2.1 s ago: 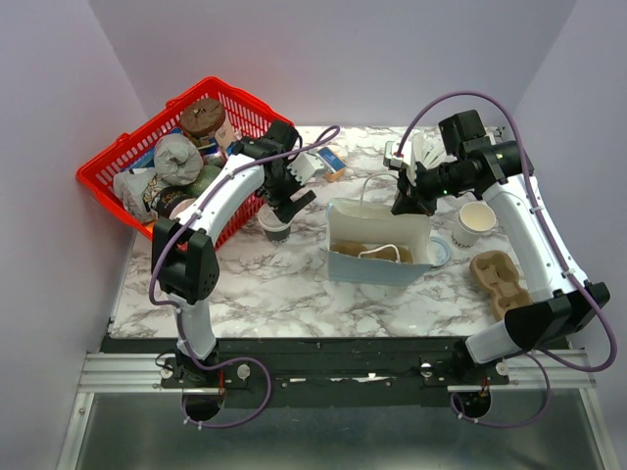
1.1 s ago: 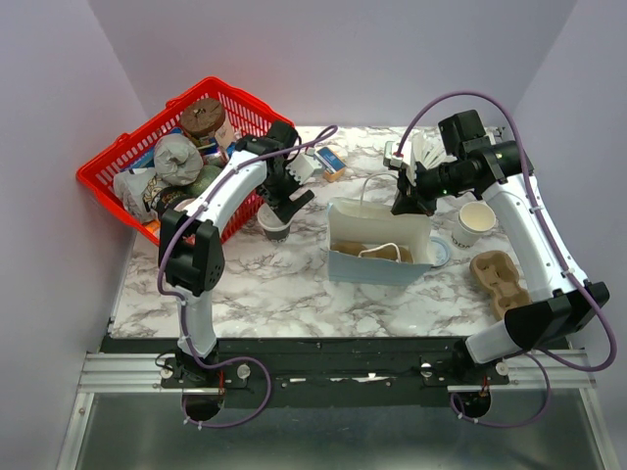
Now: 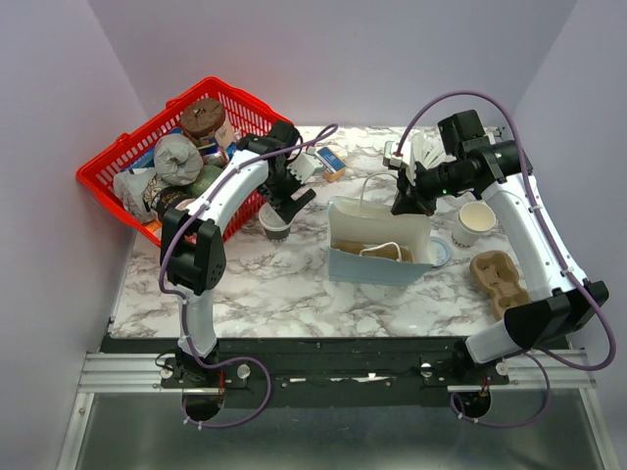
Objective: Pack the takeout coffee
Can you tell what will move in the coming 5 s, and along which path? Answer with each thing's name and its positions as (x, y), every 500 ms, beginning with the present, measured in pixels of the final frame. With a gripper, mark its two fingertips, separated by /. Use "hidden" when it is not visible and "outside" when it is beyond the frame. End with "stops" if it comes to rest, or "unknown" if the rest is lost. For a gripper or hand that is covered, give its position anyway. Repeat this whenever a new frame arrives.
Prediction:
black coffee cup with white lid: (275, 224) (275, 224) (275, 224) (275, 224) (274, 222) (275, 223) (278, 227) (291, 224) (297, 209) (300, 202) (316, 213)
light blue paper bag: (378, 243) (378, 243) (378, 243) (378, 243) (378, 243) (378, 243) (378, 239) (373, 224) (364, 248) (364, 249) (355, 241)
brown cardboard cup carrier: (372, 258) (372, 258) (372, 258) (372, 258) (372, 258) (372, 258) (373, 251) (374, 226) (363, 245) (360, 256) (355, 247)
robot's left gripper: (270, 201)/(288, 222) (269, 201)/(287, 221) (266, 201)/(286, 222) (265, 202)/(285, 222) (265, 202)/(285, 221) (267, 204)/(285, 221) (270, 204)/(287, 221) (276, 210)/(292, 230) (269, 184)/(288, 210) (267, 170)/(284, 206) (302, 195)/(304, 232)
robot's right gripper: (392, 211)/(392, 211) (392, 211)/(392, 211) (392, 211)/(392, 211) (392, 211)/(392, 211) (393, 211)/(393, 211) (393, 211)/(393, 211) (396, 207)/(396, 207) (398, 197)/(398, 197) (384, 226)/(384, 226) (379, 223)/(379, 223) (375, 210)/(375, 210)

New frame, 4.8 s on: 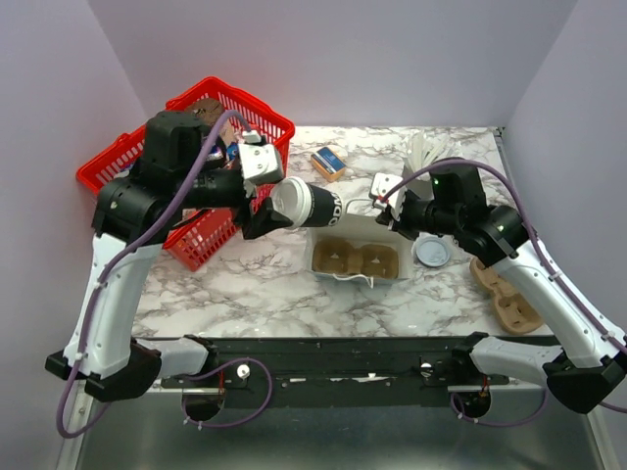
black coffee cup with white lid: (307, 205) (326, 222) hidden hidden (329, 219) (324, 223) (328, 227) (328, 226) hidden hidden hidden
light blue paper bag: (360, 249) (352, 232) (359, 225) (349, 223) (339, 217) (335, 216) (329, 228) (327, 233) (327, 240) (327, 248) (328, 249)
brown cardboard cup carrier: (356, 258) (355, 234) (357, 223) (349, 222) (344, 218) (341, 220) (338, 227) (336, 230) (336, 233) (335, 236) (334, 241)
robot's left gripper: (285, 183)/(293, 221) (309, 195)/(310, 232) (320, 205)/(316, 240) (321, 217)/(312, 248) (326, 214)/(318, 245) (322, 219)/(315, 249) (328, 220)/(320, 249) (329, 218)/(321, 247) (322, 223)/(315, 252) (321, 223)/(316, 253) (313, 225)/(316, 254)
robot's right gripper: (377, 218)/(377, 218) (370, 205)/(370, 205) (366, 201)/(366, 201) (358, 206)/(358, 206) (347, 206)/(347, 206) (347, 207)/(347, 207) (345, 205)/(345, 205) (342, 208)/(342, 208) (339, 216)/(339, 216) (339, 222)/(339, 222) (340, 226)/(340, 226)

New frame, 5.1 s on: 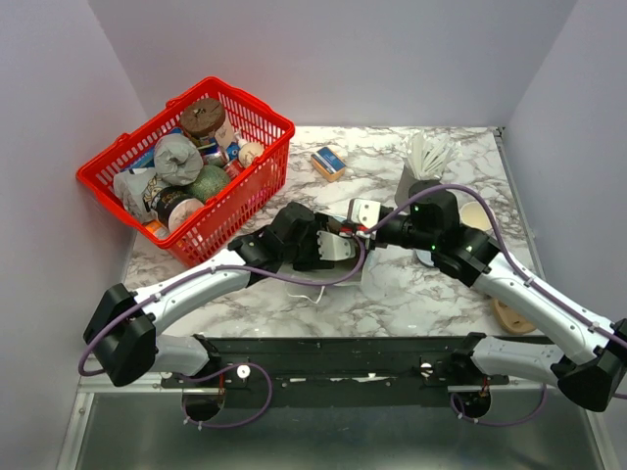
light blue paper bag: (328, 250) (335, 244) (339, 240) (335, 246) (331, 249) (329, 249) (328, 251) (326, 253) (322, 255) (319, 255) (315, 251)
brown cardboard cup carrier: (334, 242) (334, 244) (332, 246) (327, 250) (323, 253) (322, 255) hidden hidden hidden (318, 263) (315, 264)
robot's left gripper: (311, 224)/(315, 252) (309, 221)/(315, 248) (309, 217)/(315, 245) (305, 223)/(308, 251) (303, 229)/(306, 257) (303, 231)/(302, 260) (310, 229)/(304, 257) (308, 230)/(301, 257) (308, 235)/(301, 269) (314, 234)/(312, 270) (319, 218)/(322, 255)
robot's right gripper: (342, 224)/(342, 224) (348, 215)/(348, 215) (354, 210)/(354, 210) (350, 216)/(350, 216) (348, 214)/(348, 214) (344, 214)/(344, 214) (342, 218)/(342, 218) (342, 218)/(342, 218) (339, 219)/(339, 219) (336, 219)/(336, 219) (332, 213)/(332, 213)

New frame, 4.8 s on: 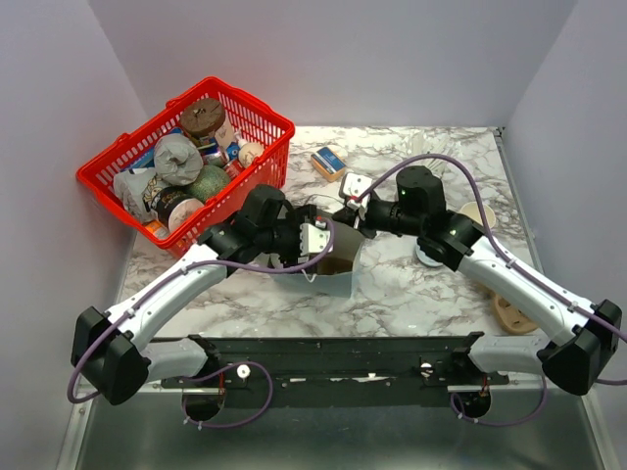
black coffee cup with white lid: (291, 259) hidden hidden (296, 246) stops
light blue paper bag: (315, 255) (315, 245) stops
white wrapped straw: (432, 170) (432, 170) (432, 170) (432, 170) (432, 170) (432, 170) (432, 170) (429, 169) (416, 164) (392, 175) (359, 221)
robot's left gripper: (318, 229)/(318, 265) (315, 190)/(329, 225) (299, 125)/(327, 159) (263, 101)/(298, 129) (262, 112)/(295, 139) (259, 112)/(293, 140) (259, 112)/(292, 140) (261, 114)/(293, 142) (269, 113)/(300, 140) (268, 105)/(300, 132) (263, 102)/(296, 130)
robot's right gripper: (333, 215)/(333, 215) (331, 206)/(335, 196) (328, 172)/(345, 139) (412, 127)/(424, 119) (437, 136)/(451, 133) (445, 138)/(460, 137) (448, 144)/(456, 143) (450, 144)/(450, 144) (458, 119)/(458, 119) (430, 132)/(430, 132) (382, 155)/(386, 146)

